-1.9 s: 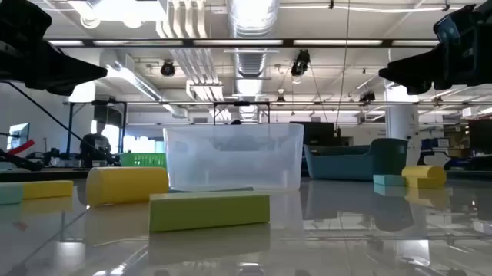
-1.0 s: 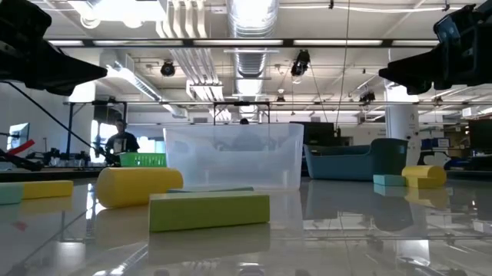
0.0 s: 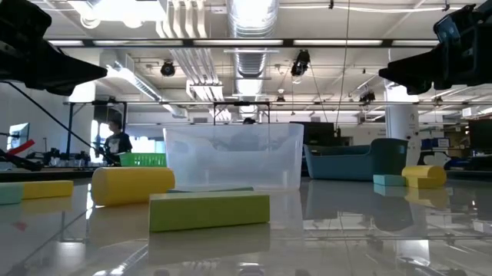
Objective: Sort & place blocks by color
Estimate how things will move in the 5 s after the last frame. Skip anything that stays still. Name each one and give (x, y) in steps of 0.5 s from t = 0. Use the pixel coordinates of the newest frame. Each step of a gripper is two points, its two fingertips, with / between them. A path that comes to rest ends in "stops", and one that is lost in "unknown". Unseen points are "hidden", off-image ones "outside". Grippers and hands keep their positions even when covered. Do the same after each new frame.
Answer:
robot's left gripper: (102, 77)/(102, 77) (102, 77)/(102, 77) (105, 56)/(104, 56) (105, 31)/(105, 30) outside outside outside outside outside stops
robot's right gripper: (389, 81)/(381, 86) (389, 81)/(381, 85) (391, 68)/(384, 86) (381, 76)/(379, 92) (376, 56)/(375, 73) (366, 52)/(366, 66) (351, 42)/(352, 54) (344, 66)/(347, 74) (389, 100)/(397, 105) (456, 120)/(463, 120) (459, 120)/(474, 120)

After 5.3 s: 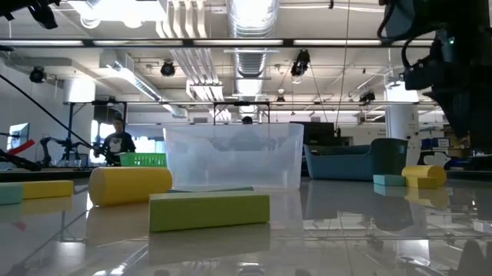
yellow cylinder block: (424, 176) (424, 176) (426, 176) (432, 175) (436, 160) (440, 104) (380, 65) (321, 80) (262, 95) (242, 133) (241, 173)
robot's right gripper: (466, 132)/(486, 129) (427, 147)/(448, 146) (417, 164)/(437, 160) (431, 178)/(444, 173) (439, 164)/(449, 160) (440, 102)/(450, 104) (377, 66)/(385, 70) (307, 64)/(314, 67) (262, 93)/(267, 96) (251, 132)/(255, 133) (246, 142)/(252, 143)

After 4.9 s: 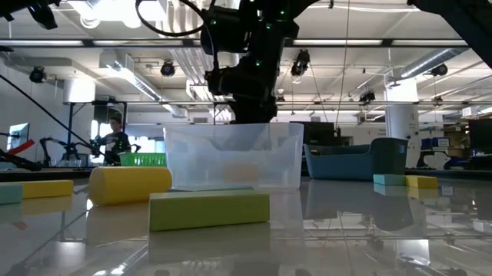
robot's right gripper: (248, 146)/(253, 146) (255, 84)/(260, 87) (293, 52)/(293, 58) (331, 26)/(328, 36) outside/(332, 1) outside outside outside/(332, 3) stops

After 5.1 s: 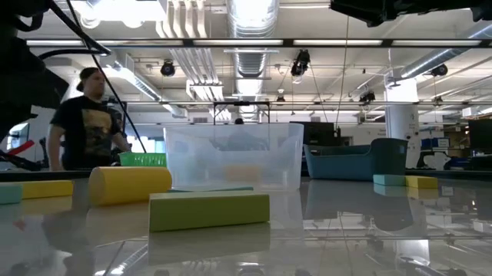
green block: hidden hidden (26, 82) (94, 60) hidden hidden hidden hidden hidden hidden hidden
robot's left gripper: outside outside outside (109, 44)/(118, 38) (152, 77)/(157, 77) (156, 133)/(159, 135) (150, 159)/(153, 163) (156, 138)/(161, 142) (203, 70)/(208, 66) (203, 40)/(207, 34) (204, 38)/(208, 33)
robot's right gripper: outside/(332, 6) outside/(332, 6) outside/(332, 6) (336, 1)/(333, 8) (339, 0)/(336, 8) (339, 2)/(336, 10) (339, 2)/(336, 11) (339, 3)/(336, 12) (330, 21)/(329, 37) (346, 71)/(353, 87) (379, 133)/(395, 134)

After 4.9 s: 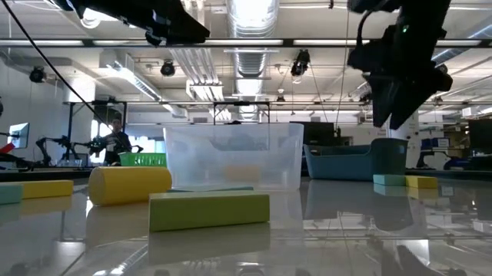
light blue block: (390, 180) (390, 180) (384, 176) (375, 164) (353, 127) (337, 110) hidden hidden hidden hidden hidden
robot's left gripper: (204, 38)/(208, 33) (200, 42)/(206, 39) (200, 43)/(205, 40) (199, 45)/(205, 42) (199, 46)/(204, 43) (199, 46)/(204, 43) (199, 45)/(204, 43) (199, 46)/(205, 43) (202, 40)/(207, 33) (186, 39)/(189, 22) (127, 99)/(133, 89)
robot's right gripper: (379, 124)/(394, 126) (379, 159)/(397, 155) (378, 176)/(395, 169) (375, 175)/(379, 174) (347, 111)/(350, 112) (338, 108)/(340, 107) (345, 151)/(347, 151) (346, 158)/(348, 157) (343, 154)/(348, 152) (330, 103)/(334, 105) (329, 67)/(331, 68)

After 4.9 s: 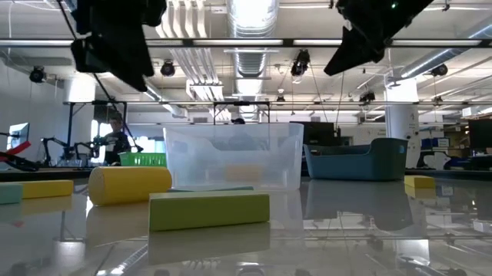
yellow cylinder block: (130, 186) (130, 186) (130, 186) (135, 186) (103, 109) (160, 51) (207, 83) (224, 131) (238, 171) stops
robot's left gripper: (143, 88)/(149, 76) (122, 122)/(132, 115) (126, 166)/(142, 160) (135, 192)/(146, 187) (108, 132)/(107, 122) (173, 51)/(167, 39) (221, 85)/(217, 82) (235, 134)/(232, 134) (241, 154)/(236, 156) (242, 132)/(237, 133) (243, 66)/(240, 62)
robot's right gripper: (328, 70)/(330, 72) (331, 53)/(333, 54) (330, 51)/(332, 53) (330, 52)/(332, 52) (331, 52)/(332, 53) (334, 49)/(335, 50) (340, 46)/(341, 48) (342, 52)/(343, 54) (341, 51)/(343, 53) (342, 50)/(344, 54) (364, 66)/(366, 71)

